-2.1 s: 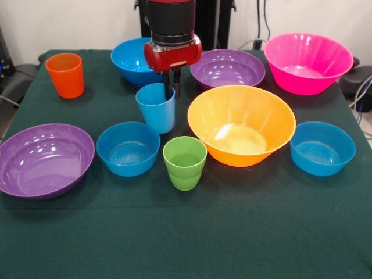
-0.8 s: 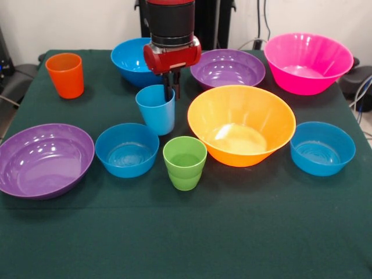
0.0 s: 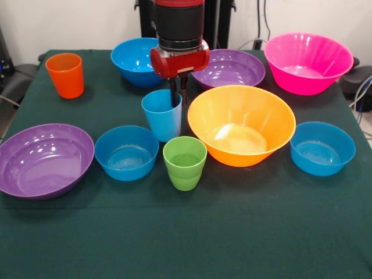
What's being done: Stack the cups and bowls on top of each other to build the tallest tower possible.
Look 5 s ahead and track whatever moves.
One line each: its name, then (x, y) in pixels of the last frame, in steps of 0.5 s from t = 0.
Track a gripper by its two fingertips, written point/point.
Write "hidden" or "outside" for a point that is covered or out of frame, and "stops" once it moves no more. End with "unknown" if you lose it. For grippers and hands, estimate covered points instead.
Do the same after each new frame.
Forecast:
blue plastic cup: (163, 115) (164, 115) (164, 115) (160, 115) (153, 112) (152, 115) (153, 116) (156, 117) (163, 118) (166, 120) (164, 121)
gripper: (181, 103)/(181, 103) (183, 104)/(183, 104) (184, 104)/(184, 104) (179, 105)/(179, 105) (172, 103)/(172, 103) (172, 105)/(172, 105) (173, 107)/(173, 107) (174, 107)/(174, 107) (182, 108)/(182, 108) (185, 110)/(185, 110) (184, 111)/(184, 111)

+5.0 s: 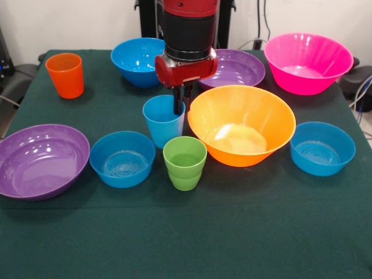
blue plastic cup: (164, 121) (164, 122) (165, 122) (166, 123) (167, 124) (167, 134) stops
gripper: (184, 111)/(184, 111) (184, 112)/(184, 112) (185, 112)/(185, 112) (186, 112)/(186, 112) (187, 112)/(186, 113) (195, 110)/(177, 115) (195, 110)/(177, 115) (191, 106)/(172, 111) (169, 86)/(147, 89) (147, 71)/(124, 73) (142, 69)/(119, 71)

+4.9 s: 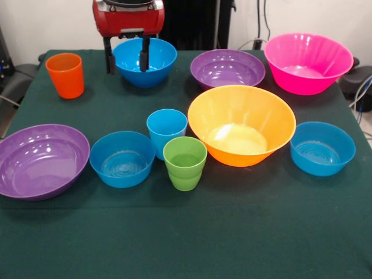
gripper: (142, 69)/(119, 71) (143, 67)/(119, 69) (141, 70)/(117, 74) (127, 77)/(105, 83) (105, 77)/(84, 83) (95, 79)/(75, 87) (98, 78)/(77, 86) (98, 80)/(78, 89) (93, 97)/(74, 106) (93, 112)/(74, 121) (87, 121)/(68, 130)

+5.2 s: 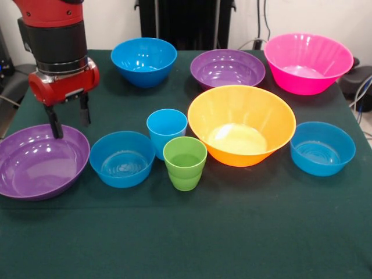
small translucent blue bowl: (122, 159) (122, 159) (122, 159) (119, 152) (117, 146) (114, 146) (111, 147) (118, 151) stops
shallow purple bowl: (38, 162) (38, 162) (38, 162) (33, 164) (28, 165) (26, 165) (22, 166) (7, 167) (1, 167) (3, 167) (8, 168)
gripper: (86, 124)/(66, 133) (89, 135)/(70, 144) (96, 139)/(77, 148) (89, 145)/(71, 154) (84, 151)/(66, 160) (82, 150)/(64, 160) (78, 149)/(60, 158) (63, 143)/(43, 151) (51, 137)/(30, 144) (59, 138)/(41, 145) (62, 141)/(62, 141)

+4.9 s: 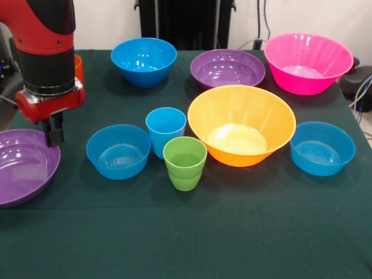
shallow purple bowl: (6, 169) (11, 166) (10, 167) (10, 167) (10, 167) (10, 167) (10, 167) (13, 163) (17, 160) (14, 165) (9, 169)
gripper: (59, 142)/(59, 142) (66, 140)/(66, 140) (76, 135)/(57, 144) (77, 132)/(58, 141) (79, 133)/(60, 141) (75, 137)/(57, 145) (70, 140)/(52, 148) (78, 145)/(61, 153) (81, 147)/(66, 155) (61, 148)/(60, 148) (58, 148)/(57, 148)

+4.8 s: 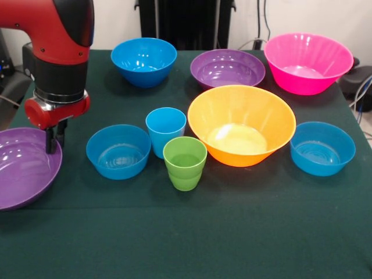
shallow purple bowl: (9, 169) (9, 168) (8, 162) (11, 152) (19, 134) (23, 117) (20, 107) (22, 98) (52, 88) (89, 86) (126, 88)
gripper: (58, 148)/(58, 148) (50, 141)/(50, 141) (43, 129)/(43, 129) (46, 122)/(46, 122) (58, 105)/(58, 105) (67, 86)/(67, 86) (62, 80)/(62, 80) (64, 71)/(64, 71) (91, 59)/(91, 59) (131, 54)/(131, 54) (165, 57)/(165, 57)

